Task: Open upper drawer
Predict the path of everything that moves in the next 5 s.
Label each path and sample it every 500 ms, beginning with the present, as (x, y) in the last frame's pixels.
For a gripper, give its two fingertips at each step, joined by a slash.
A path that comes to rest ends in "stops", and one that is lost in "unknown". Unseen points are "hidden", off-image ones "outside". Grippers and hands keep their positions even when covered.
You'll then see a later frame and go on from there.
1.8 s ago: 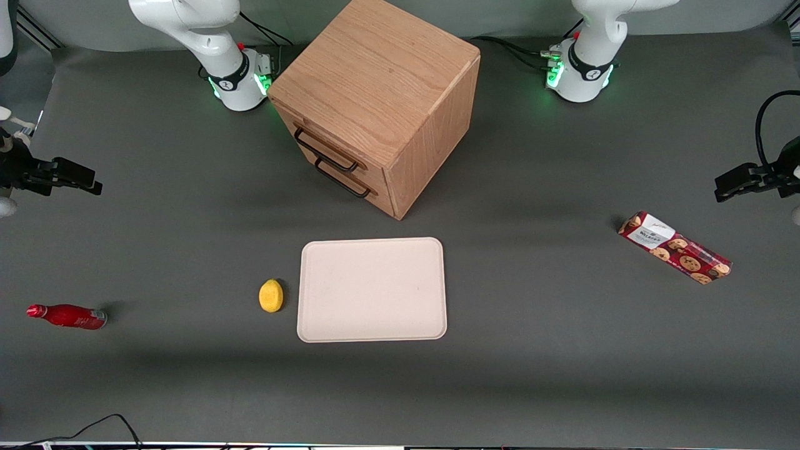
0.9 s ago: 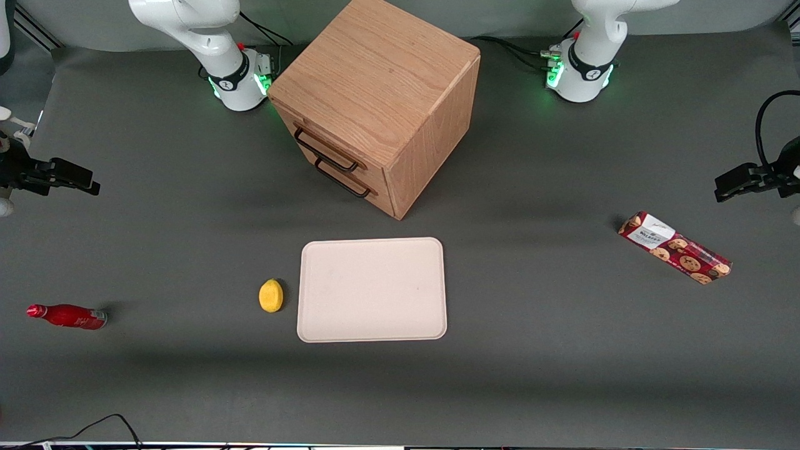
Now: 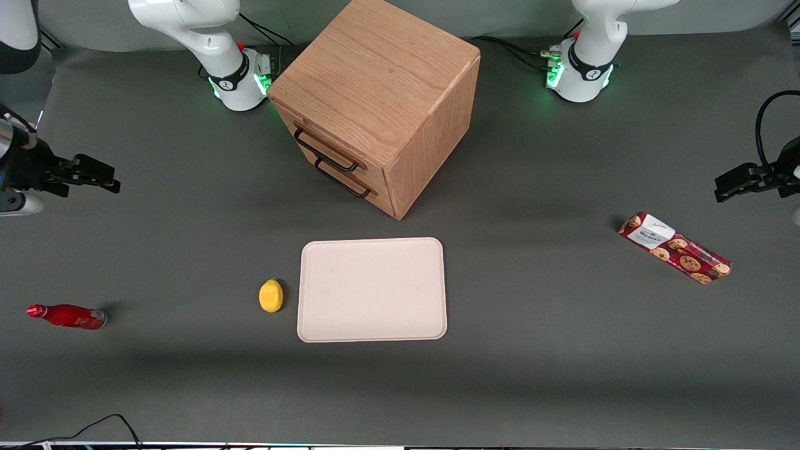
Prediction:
gripper: (70, 192)/(118, 189) (135, 185)/(182, 172) (203, 169)/(247, 147) (255, 156)/(296, 130) (270, 154)/(308, 126) (290, 157)/(321, 126) (292, 168)/(320, 137) (296, 174)/(321, 143) (299, 175)/(324, 146) (302, 181)/(327, 152) (304, 186)/(327, 157)

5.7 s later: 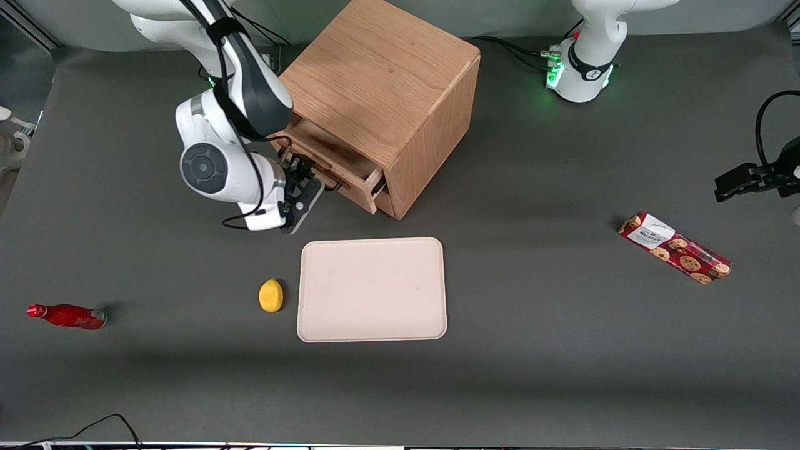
wooden upper drawer with black handle: (354, 125) (340, 142) (325, 159) (311, 174) (303, 184) stops
gripper: (290, 206)/(311, 175) (274, 227)/(294, 195) (261, 247)/(280, 213) (247, 266)/(265, 231) (235, 279)/(253, 244) (233, 282)/(252, 247) (232, 284)/(251, 248) (206, 244)/(235, 212) (167, 205)/(209, 183) (101, 203)/(145, 198) (66, 183)/(110, 182)

